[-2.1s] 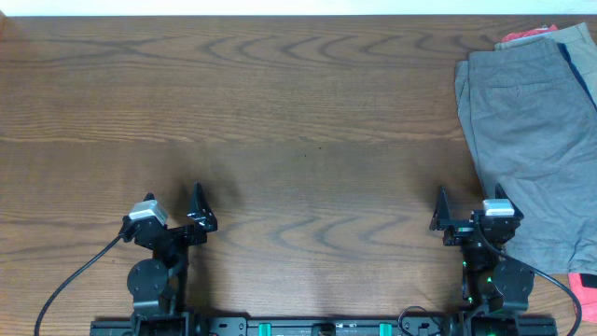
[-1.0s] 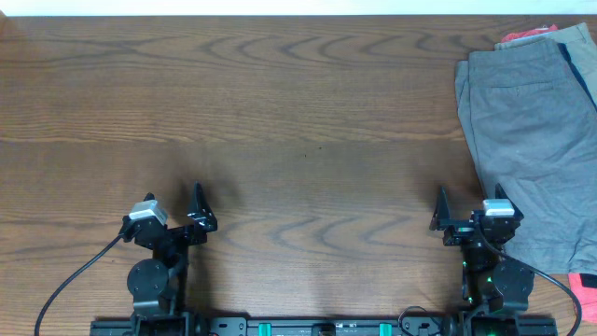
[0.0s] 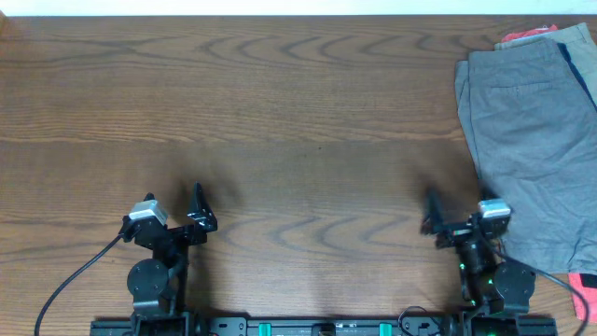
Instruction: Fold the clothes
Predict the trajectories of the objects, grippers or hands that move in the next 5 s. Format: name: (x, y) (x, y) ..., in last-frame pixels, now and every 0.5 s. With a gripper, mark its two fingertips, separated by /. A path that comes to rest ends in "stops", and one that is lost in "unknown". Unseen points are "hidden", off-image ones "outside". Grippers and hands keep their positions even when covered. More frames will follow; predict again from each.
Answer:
grey shorts: (538, 157) (538, 157) (538, 157) (538, 157) (538, 157) (538, 157) (538, 157) (539, 157) (544, 155) (504, 156) (392, 165)
right gripper: (430, 189)/(484, 183) (389, 225)/(409, 202) (412, 216)/(440, 182) (465, 105)/(472, 91) (464, 60)/(474, 44) (447, 85)/(461, 76) (447, 95)/(463, 91) (455, 94)/(462, 92) (466, 79)/(471, 78) (428, 78)/(432, 75) (301, 116)/(301, 110)

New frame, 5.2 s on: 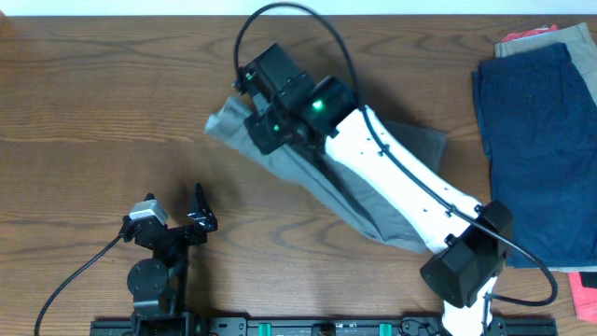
grey shorts: (347, 168) (334, 176) (322, 185) (322, 185) (322, 184) (320, 180) (343, 178) (349, 178) stops
left gripper: (150, 193)/(198, 183) (150, 193)/(198, 183) (150, 193)/(198, 183) (150, 193)/(198, 183) (150, 193)/(198, 183) (150, 193)/(198, 183) (150, 193)/(198, 183) (150, 193)/(198, 183) (150, 193)/(198, 183) (157, 193)/(202, 183) (185, 182)/(216, 177)
right gripper: (250, 131)/(248, 124) (344, 132)/(345, 122) (438, 133)/(442, 119) (415, 182)/(425, 169) (407, 205)/(416, 196) (407, 199)/(411, 193) (430, 190)/(431, 184) (434, 179)/(440, 168) (467, 151)/(473, 139) (488, 137)/(494, 126) (488, 137)/(493, 126)

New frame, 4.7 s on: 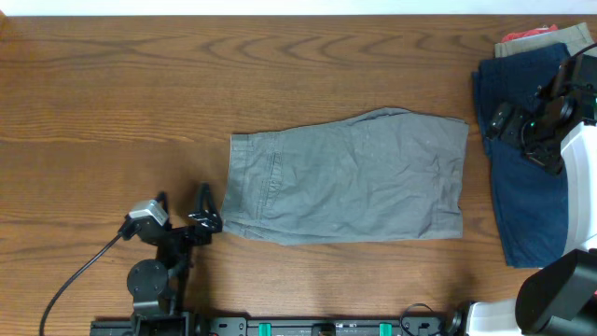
grey shorts: (350, 178) (350, 178) (350, 178) (350, 178) (350, 178) (350, 178) (352, 179) (336, 179) (313, 177) (316, 172) (320, 169)
left gripper: (162, 192)/(205, 183) (200, 175)/(223, 173) (238, 157)/(240, 163) (244, 156)/(248, 164) (244, 165)/(248, 177) (250, 171)/(253, 181) (251, 180)/(254, 187) (232, 176)/(232, 182) (229, 160)/(226, 167) (274, 154)/(270, 159) (320, 152)/(315, 156)

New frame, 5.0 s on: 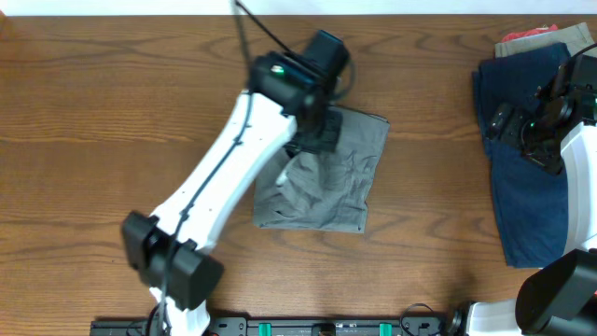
grey shorts: (320, 169) (323, 169) (325, 167) (332, 170) (332, 170) (333, 171) stops
left gripper: (320, 152)/(315, 156) (353, 167)/(347, 169) (364, 165)/(358, 166) (365, 165)/(357, 168) (370, 170)/(362, 175) (381, 190)/(373, 197) (375, 191)/(368, 199) (345, 154)/(341, 165) (272, 137)/(277, 146) (283, 152)/(287, 162) (288, 158)/(291, 163)

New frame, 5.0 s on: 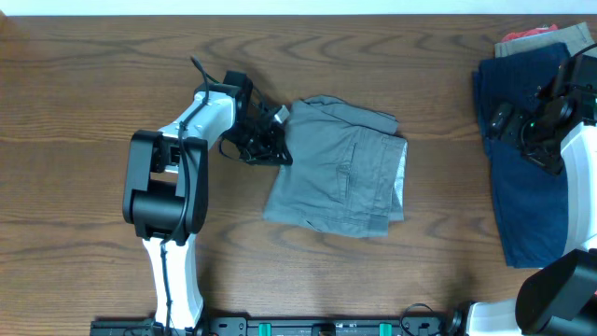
grey shorts: (337, 168) (263, 136) (135, 121) (129, 96) (145, 69) (141, 67) (137, 66) (135, 60) stops
left gripper: (288, 158)/(291, 163) (217, 133)/(218, 139) (106, 155)/(107, 161) (124, 135)/(124, 141) (150, 104)/(151, 110) (144, 99)/(145, 105) (137, 94)/(139, 100) (140, 90)/(142, 97) (132, 90)/(132, 98) (123, 95)/(118, 108) (153, 152)/(157, 163)

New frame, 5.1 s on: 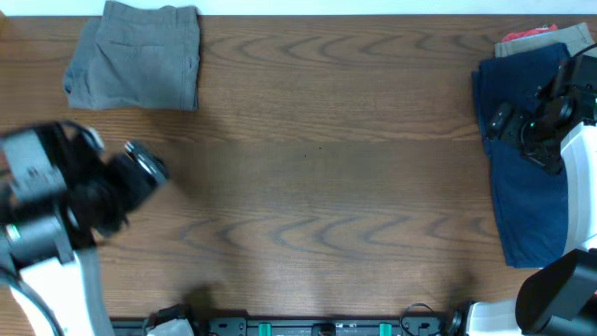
left gripper: (160, 166)/(167, 176) (187, 194)/(192, 217) (192, 196)/(198, 224) (179, 193)/(202, 205) (167, 191)/(207, 187) (160, 192)/(204, 183) (154, 193)/(199, 182) stops
right gripper: (488, 137)/(493, 126) (488, 137)/(493, 126) (488, 137)/(493, 126) (488, 137)/(493, 126) (488, 137)/(493, 126) (488, 137)/(493, 126) (488, 137)/(493, 126) (488, 137)/(493, 126) (485, 138)/(490, 125) (474, 149)/(482, 126) (484, 172)/(493, 133)

